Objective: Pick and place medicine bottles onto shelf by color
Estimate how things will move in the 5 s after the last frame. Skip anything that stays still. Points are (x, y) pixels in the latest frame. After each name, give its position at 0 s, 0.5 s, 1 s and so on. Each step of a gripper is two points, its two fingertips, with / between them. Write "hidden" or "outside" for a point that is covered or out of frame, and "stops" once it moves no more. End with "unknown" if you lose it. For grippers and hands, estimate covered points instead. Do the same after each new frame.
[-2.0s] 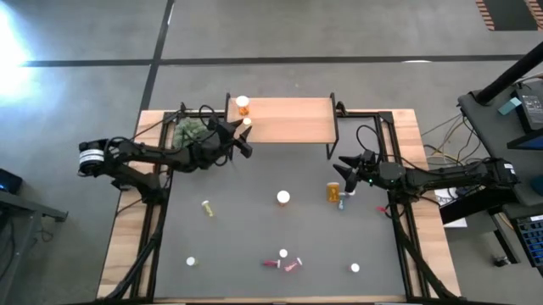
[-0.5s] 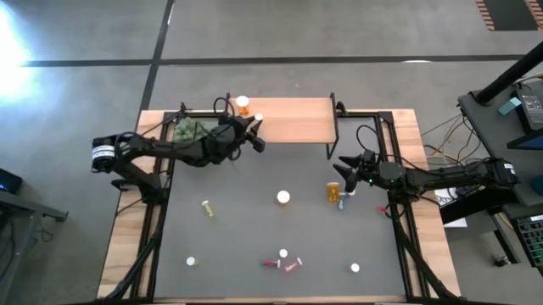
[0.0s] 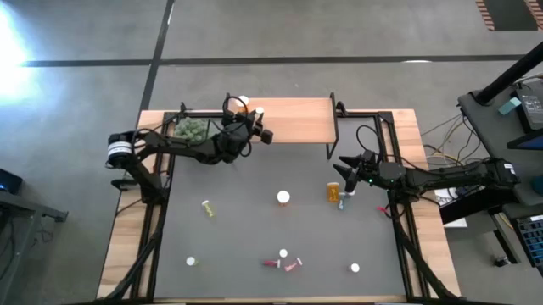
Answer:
robot's left gripper: (257, 111)/(262, 113) (257, 109)/(262, 111) (256, 108)/(261, 109) (257, 108)/(262, 110) (259, 108)/(263, 109) (258, 107)/(262, 108) (257, 107)/(263, 109) (257, 108)/(265, 110) (257, 109)/(265, 112) (258, 114)/(266, 118) (267, 126)/(274, 132)

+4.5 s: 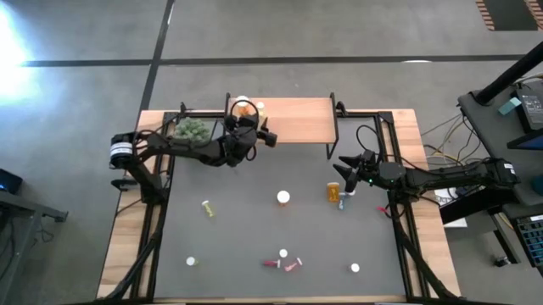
robot's left gripper: (258, 114)/(266, 118) (267, 126)/(274, 132) (260, 119)/(265, 126) (263, 122)/(266, 130) (265, 123)/(269, 132) (265, 122)/(269, 131) (262, 117)/(265, 126) stops
robot's right gripper: (333, 165)/(338, 158) (333, 165)/(338, 158) (333, 165)/(338, 158) (333, 162)/(338, 156) (350, 139)/(350, 137) (337, 143)/(343, 138) (351, 165)/(362, 161) (354, 184)/(364, 178) (349, 193)/(359, 187) (346, 195)/(356, 189) (346, 196)/(353, 190)

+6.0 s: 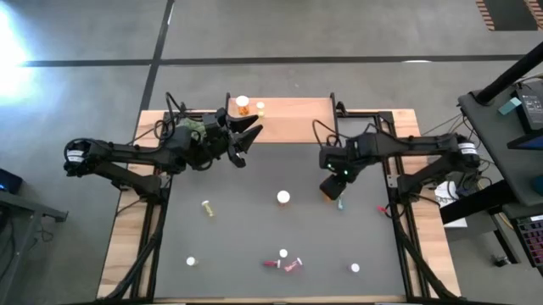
robot's right gripper: (333, 185)/(338, 180) (321, 152)/(325, 147) (311, 125)/(316, 121) (309, 110)/(315, 106) (312, 106)/(317, 103) (306, 115)/(310, 111) (300, 125)/(304, 121) (299, 129)/(304, 125) (302, 133)/(306, 129) (303, 131)/(307, 126) (303, 129)/(309, 124)

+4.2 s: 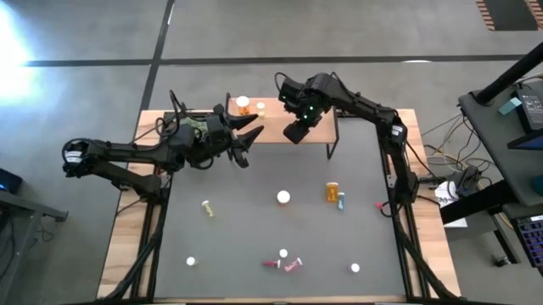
robot's right gripper: (302, 133)/(306, 128) (303, 131)/(307, 126) (303, 130)/(310, 122) (307, 125)/(317, 116) (319, 147)/(330, 138) (302, 150)/(313, 143) (305, 146)/(316, 140) (301, 139)/(312, 135) (301, 132)/(312, 129) (300, 130)/(308, 129) (300, 128)/(308, 127)

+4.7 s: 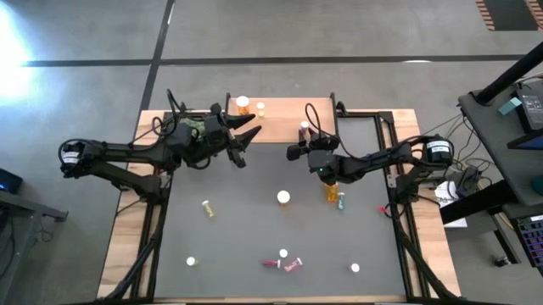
small purple medicine bottle: (305, 130) (306, 129) (307, 128) (307, 127) (296, 122) (286, 117) (282, 115) stops
robot's right gripper: (300, 129)/(308, 128) (300, 126)/(308, 125) (302, 125)/(308, 124) (302, 123)/(307, 122) (294, 114)/(300, 113) (276, 111)/(282, 110) (283, 108)/(289, 107) (279, 110)/(284, 109) stops

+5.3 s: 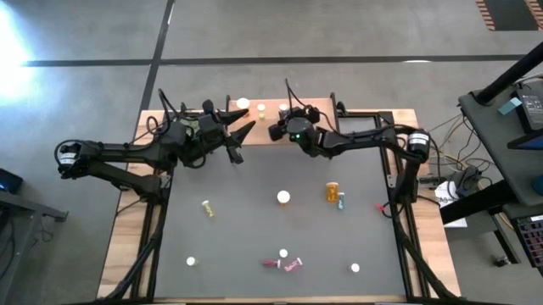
robot's right gripper: (280, 112)/(290, 108) (281, 121)/(292, 116) (307, 159)/(318, 156) (341, 194)/(354, 191) (350, 223)/(362, 219) (357, 250)/(367, 243) (359, 268)/(368, 258) (357, 279)/(363, 267) (353, 283)/(359, 269) (355, 274)/(361, 262) (353, 272)/(359, 262)

